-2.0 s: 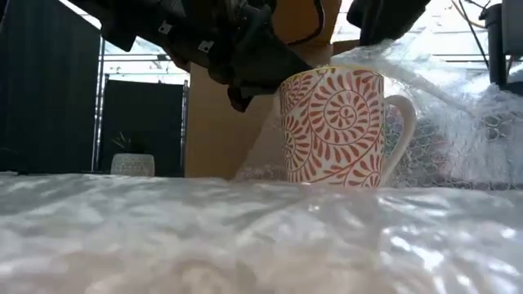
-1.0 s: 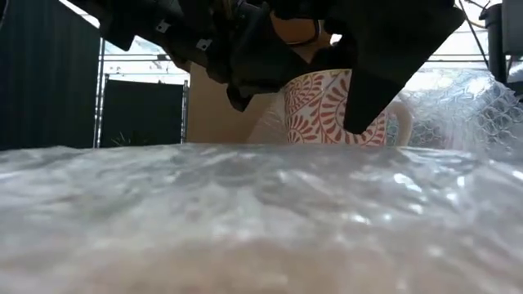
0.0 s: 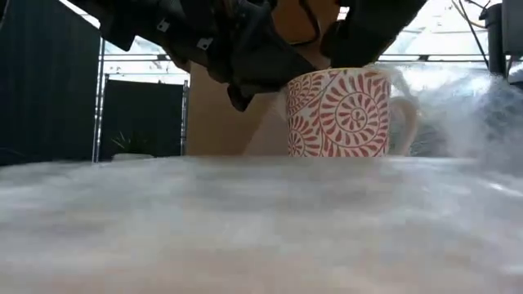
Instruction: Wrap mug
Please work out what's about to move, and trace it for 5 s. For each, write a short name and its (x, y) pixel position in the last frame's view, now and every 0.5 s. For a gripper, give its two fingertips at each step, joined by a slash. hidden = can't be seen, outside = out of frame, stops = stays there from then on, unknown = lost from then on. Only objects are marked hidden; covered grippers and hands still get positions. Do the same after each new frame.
red and white patterned mug: (344, 138) (346, 137) (349, 138) (353, 139) stops
clear bubble wrap sheet: (291, 202) (295, 203) (294, 202) (293, 202) (297, 204) (293, 201) (291, 199) (291, 199) (286, 199) (284, 200) (282, 187)
left gripper: (330, 87)/(326, 83) (330, 88)/(326, 84) (331, 89)/(326, 85) (331, 89)/(327, 85) (330, 90)/(326, 86) (330, 90)/(326, 86) (331, 90)/(327, 86) (331, 90)/(327, 86) (331, 90)/(327, 86) (331, 90)/(327, 86) (320, 84)/(314, 80)
right gripper: (343, 88)/(332, 73) (343, 83)/(334, 69) (359, 90)/(333, 69) (375, 96)/(331, 69) (367, 137)/(326, 88) (365, 103)/(327, 68) (398, 41)/(360, 11) (349, 44)/(348, 27) (355, 103)/(336, 66) (370, 127)/(337, 78) (361, 28)/(363, 20)

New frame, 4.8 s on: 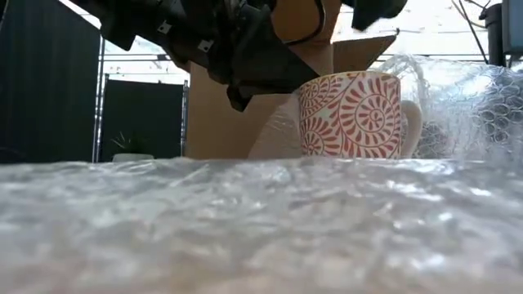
clear bubble wrap sheet: (291, 201) (270, 166) (263, 152) (261, 147) (261, 147) (261, 148) (259, 152) (263, 168) (297, 142) (331, 118) (351, 124)
left gripper: (330, 89)/(326, 85) (304, 76)/(296, 72) (238, 83)/(248, 74) (177, 103)/(212, 87) (149, 137)/(202, 114) (158, 163)/(189, 149) (159, 162)/(170, 158) (94, 155)/(108, 152) (171, 79)/(185, 77) (293, 24)/(302, 20) (317, 28)/(322, 24)
right gripper: (358, 29)/(364, 20) (365, 27)/(362, 20) (381, 28)/(372, 20) (407, 31)/(395, 23) (439, 39)/(427, 30) (448, 47)/(437, 37) outside outside outside (382, 16)/(378, 10) (381, 20)/(376, 14)

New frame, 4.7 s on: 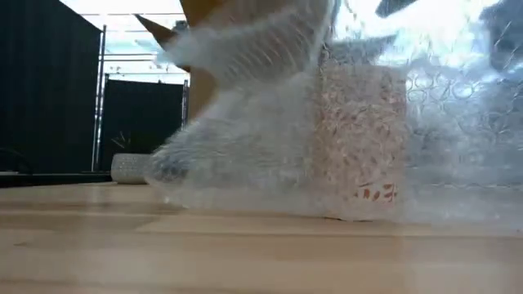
red and white patterned mug: (360, 142) (357, 142) (355, 142) (353, 142) (352, 143) (351, 144) (351, 145) (350, 144) (340, 148) (354, 140) (377, 126)
clear bubble wrap sheet: (347, 123) (353, 125) (359, 127) (364, 129) (367, 131) (370, 132) (367, 133) (361, 131) (357, 131) (362, 125) (371, 114)
left gripper: (311, 20)/(319, 16) (322, 33)/(325, 29) (333, 45)/(330, 41) (338, 53)/(332, 49) (322, 43)/(314, 39) (306, 33)/(297, 30) (274, 58)/(273, 55) (252, 83)/(259, 77) (259, 44)/(265, 38) (258, 38)/(265, 29) (261, 39)/(270, 24)
right gripper: (382, 16)/(378, 10) (379, 23)/(375, 17) (376, 30)/(371, 24) (376, 44)/(368, 34) (388, 86)/(364, 55) (400, 128)/(361, 77) (409, 147)/(363, 88) (409, 145)/(366, 89) (364, 143)/(342, 92) (378, 133)/(346, 77) (419, 116)/(364, 53)

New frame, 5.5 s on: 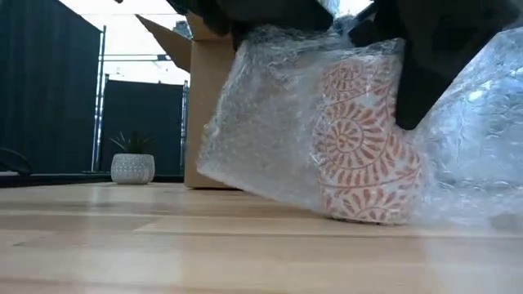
red and white patterned mug: (370, 140) (370, 141) (369, 141) (369, 141) (369, 141) (370, 141) (370, 141) (375, 140) (385, 135) (391, 133) (390, 134)
clear bubble wrap sheet: (373, 127) (376, 126) (377, 124) (378, 122) (379, 121) (381, 121) (382, 121) (385, 123) (389, 124) stops
left gripper: (331, 27)/(282, 59) (344, 49)/(304, 69) (351, 60)/(315, 73) (353, 60)/(316, 73) (352, 60)/(316, 73) (353, 60)/(317, 73) (355, 60)/(319, 73) (349, 59)/(316, 71) (310, 39)/(266, 45) (309, 32)/(267, 36) (345, 58)/(327, 56)
right gripper: (404, 127)/(360, 61) (403, 90)/(355, 50) (381, 45)/(357, 24) (367, 40)/(359, 27) (365, 60)/(354, 48) (371, 69)/(357, 56) (382, 72)/(365, 59) (388, 84)/(374, 74) (396, 92)/(384, 83) (403, 93)/(391, 85) (401, 90)/(389, 82)

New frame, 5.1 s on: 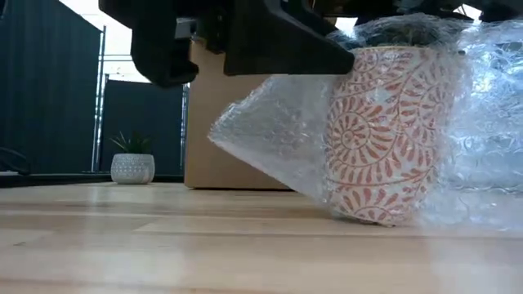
red and white patterned mug: (389, 134) (391, 139) (391, 139) (392, 138) (394, 137) (395, 139) (393, 138) (391, 136) (398, 132) (404, 135) (401, 137)
clear bubble wrap sheet: (391, 125) (394, 125) (394, 125) (395, 131) (396, 131) (393, 140) (396, 123) (392, 126) (398, 123) (404, 128) (404, 130)
left gripper: (351, 65)/(340, 61) (351, 85)/(346, 73) (351, 86)/(346, 73) (354, 86)/(349, 69) (355, 89)/(348, 69) (359, 86)/(357, 67) (354, 89)/(348, 70) (352, 92)/(347, 69) (351, 97)/(345, 71) (345, 80)/(349, 64) (343, 78)/(348, 64)
right gripper: (400, 90)/(388, 82) (360, 65)/(347, 52) (351, 56)/(343, 46) (396, 62)/(360, 41) (425, 79)/(361, 44) (421, 140)/(366, 77) (399, 61)/(381, 30) (393, 63)/(364, 42) (389, 58)/(363, 39) (398, 86)/(360, 63) (393, 89)/(365, 71)

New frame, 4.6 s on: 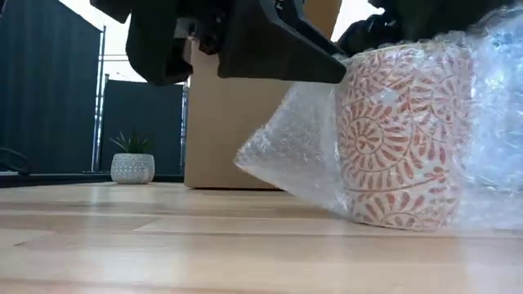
right gripper: (400, 94)/(360, 69) (391, 88)/(366, 72) (387, 88)/(368, 73) (391, 82)/(365, 65) (388, 72)/(366, 59) (388, 85)/(372, 72) (376, 81)/(365, 70) (365, 73)/(357, 62) (391, 79)/(378, 67) (400, 50)/(391, 42) outside

